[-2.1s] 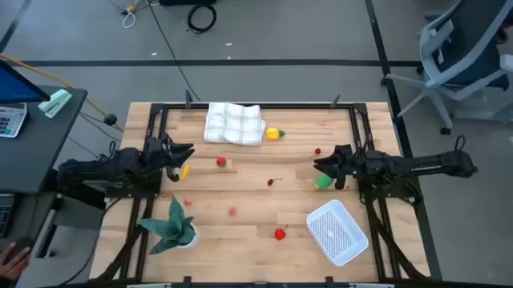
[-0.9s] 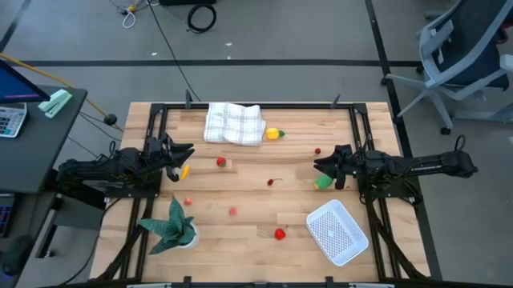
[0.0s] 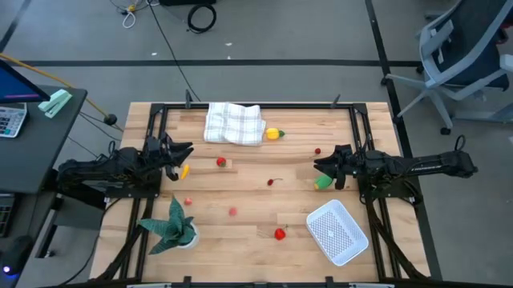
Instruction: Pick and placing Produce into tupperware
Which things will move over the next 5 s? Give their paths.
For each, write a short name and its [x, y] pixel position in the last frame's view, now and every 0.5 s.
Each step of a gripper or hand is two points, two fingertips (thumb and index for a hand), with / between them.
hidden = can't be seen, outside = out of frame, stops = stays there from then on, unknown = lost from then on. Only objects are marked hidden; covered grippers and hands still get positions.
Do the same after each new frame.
hand on the right: outside outside outside outside outside outside outside [271, 286]/[302, 280] [262, 283]/[296, 275] stops
robot's left gripper: [193, 143]/[194, 148] [186, 138]/[185, 142] [186, 139]/[184, 140] [163, 129]/[159, 131] [147, 108]/[145, 113] [164, 104]/[165, 109] [170, 108]/[170, 113] [177, 117]/[178, 122] [185, 120]/[186, 125] [191, 122]/[192, 127] [191, 122]/[192, 127]
robot's right gripper: [313, 166]/[313, 162] [313, 166]/[313, 162] [314, 159]/[314, 157] [319, 143]/[319, 145] [372, 112]/[366, 108] [309, 113]/[314, 102] [292, 138]/[290, 121] [281, 137]/[279, 123] [275, 140]/[273, 128] stops

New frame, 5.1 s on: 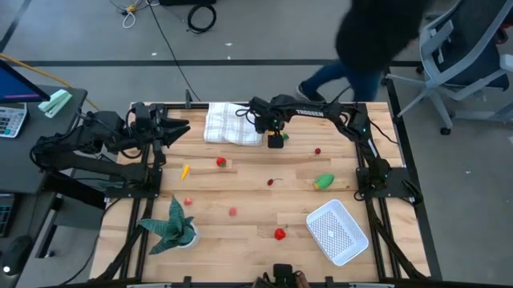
yellow toy pineapple: [277, 135] [277, 135] [278, 135] [278, 135] [278, 135] [279, 133] [294, 148] hidden hidden hidden [334, 239]
hand on the right: [263, 281]/[299, 273] [266, 283]/[303, 277] [271, 285]/[307, 279] [273, 285]/[308, 279] [273, 285]/[308, 279] outside outside outside outside outside outside
robot's left gripper: [191, 122]/[192, 127] [191, 122]/[192, 128] [191, 123]/[192, 128] [191, 123]/[192, 128] [191, 123]/[192, 128] [191, 123]/[192, 128] [191, 123]/[192, 128] [192, 124]/[193, 129] [203, 128]/[204, 133] [215, 131]/[217, 136] [217, 126]/[219, 131]
robot's right gripper: [274, 139]/[274, 126] [275, 139]/[277, 127] [278, 141]/[281, 129] [278, 141]/[281, 128] [276, 139]/[280, 127] [276, 136]/[279, 129] [282, 147]/[287, 138] [320, 205]/[328, 197] [327, 239]/[335, 233] [324, 237]/[335, 229] [327, 198]/[328, 182]

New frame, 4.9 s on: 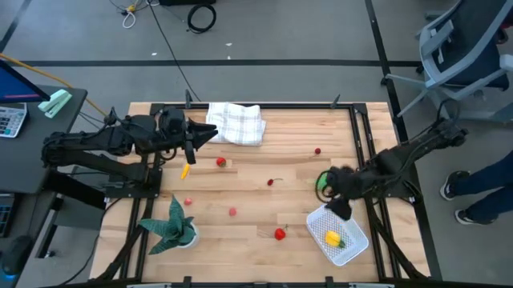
yellow toy pineapple: [334, 239] [334, 239] [336, 239] [338, 239] [325, 221] stops
green toy papaya: [324, 182] [324, 182] hidden hidden hidden hidden [333, 185] hidden hidden [345, 242] [341, 243]
robot's right gripper: [325, 208]/[329, 194] [332, 184]/[329, 168] [328, 189]/[324, 174] [327, 189]/[322, 176] [326, 186]/[322, 174] [328, 186]/[326, 175] [330, 196]/[331, 185] [336, 238]/[335, 225] [343, 250]/[340, 236] [341, 261]/[339, 243] [342, 250]/[338, 232]

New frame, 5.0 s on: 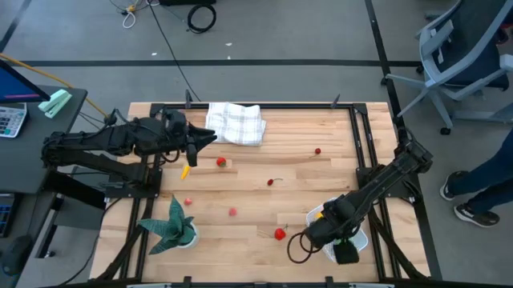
red strawberry: [221, 162] [221, 162] hidden hidden hidden hidden hidden hidden hidden hidden [329, 236]
robot's left gripper: [215, 133]/[217, 137] [215, 151]/[217, 156] [225, 166]/[225, 171] [226, 165]/[225, 170] [227, 163]/[226, 168] [229, 163]/[229, 169] [228, 165]/[228, 170] [236, 170]/[236, 170] [284, 178]/[284, 178] [329, 210]/[329, 210] [331, 236]/[331, 236]
robot's right gripper: [342, 250]/[338, 232] [316, 209]/[317, 193] [293, 186]/[300, 172] [279, 174]/[287, 162] [279, 174]/[287, 161] [279, 174]/[287, 161] [277, 174]/[285, 161] [277, 170]/[285, 157] [313, 115]/[327, 105] [345, 99]/[358, 92] [329, 123]/[342, 115]

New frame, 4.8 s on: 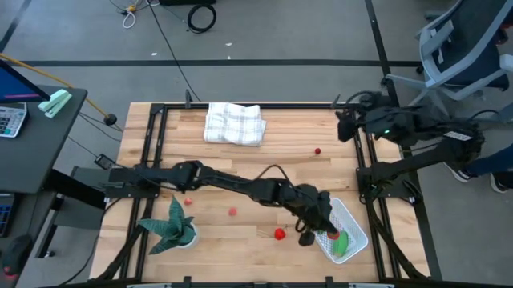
red strawberry: [333, 234] [325, 240] [327, 245] stops
robot's left gripper: [337, 232]/[337, 232] [328, 234]/[328, 235] [327, 224]/[327, 228] [317, 193]/[317, 196] [283, 174]/[283, 177] [270, 164]/[271, 166] stops
robot's right gripper: [335, 113]/[349, 105] [328, 135]/[341, 127] [328, 137]/[341, 130] [328, 138]/[341, 129] [334, 157]/[336, 143] [321, 164]/[318, 152] [317, 160]/[314, 149] [316, 157]/[312, 147] [317, 161]/[313, 151] [318, 156]/[316, 150] [316, 155]/[315, 153]

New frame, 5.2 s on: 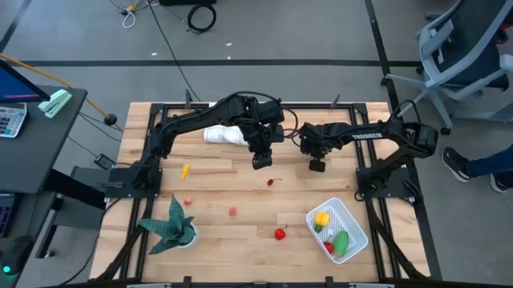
dark red cherry: hidden hidden [314, 186] hidden hidden hidden [333, 228] stops
robot's left gripper: [270, 164]/[270, 165] [270, 164]/[270, 165] [271, 165]/[271, 165] [282, 164]/[282, 165] [288, 162]/[288, 163] [279, 164]/[279, 165] [279, 170]/[281, 178] [277, 170]/[279, 178] [277, 175]/[278, 182] stops
robot's right gripper: [313, 153]/[313, 152] [305, 153]/[305, 153] [310, 184]/[310, 184] [330, 223]/[330, 223] [331, 228]/[332, 226] [323, 228]/[327, 223] [304, 193]/[307, 188] [303, 189]/[306, 184] stops

